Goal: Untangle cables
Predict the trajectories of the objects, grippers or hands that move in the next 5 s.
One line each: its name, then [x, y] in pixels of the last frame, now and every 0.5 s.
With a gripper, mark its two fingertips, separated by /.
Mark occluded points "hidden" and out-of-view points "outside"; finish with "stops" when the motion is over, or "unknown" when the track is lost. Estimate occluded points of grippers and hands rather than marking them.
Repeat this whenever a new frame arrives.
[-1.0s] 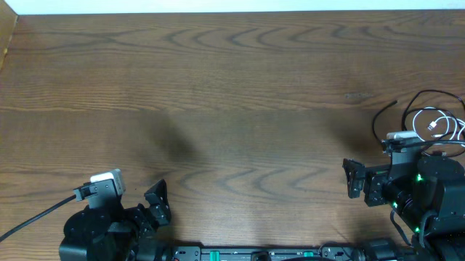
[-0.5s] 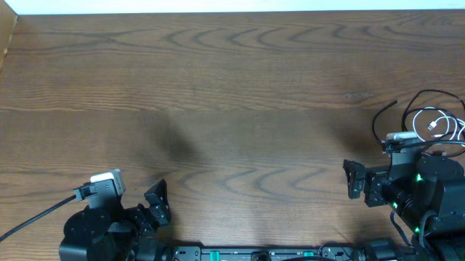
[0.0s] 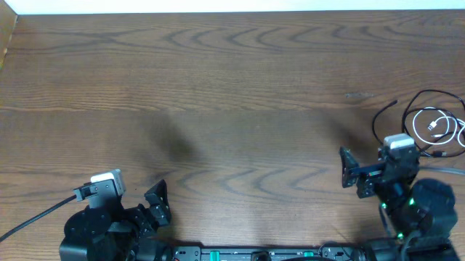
robot's left gripper: [124, 192]/[164, 182] [124, 192]/[164, 182] [124, 192]/[164, 182] [124, 192]/[164, 182] [124, 192]/[164, 182] [124, 192]/[164, 182] [124, 192]/[164, 182] [119, 192]/[159, 180] [124, 170]/[161, 160] [129, 148]/[164, 141] [136, 147]/[172, 144]
robot's right gripper: [341, 148]/[384, 139] [334, 148]/[375, 138] [331, 150]/[372, 140] stops

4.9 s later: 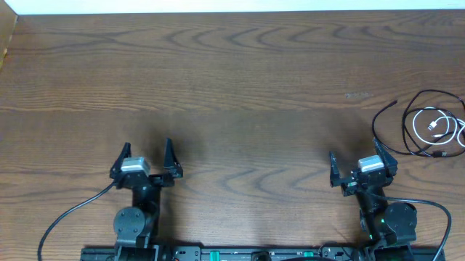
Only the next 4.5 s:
robot's left gripper: [131, 144]/[168, 140] [142, 147]/[179, 148] stops

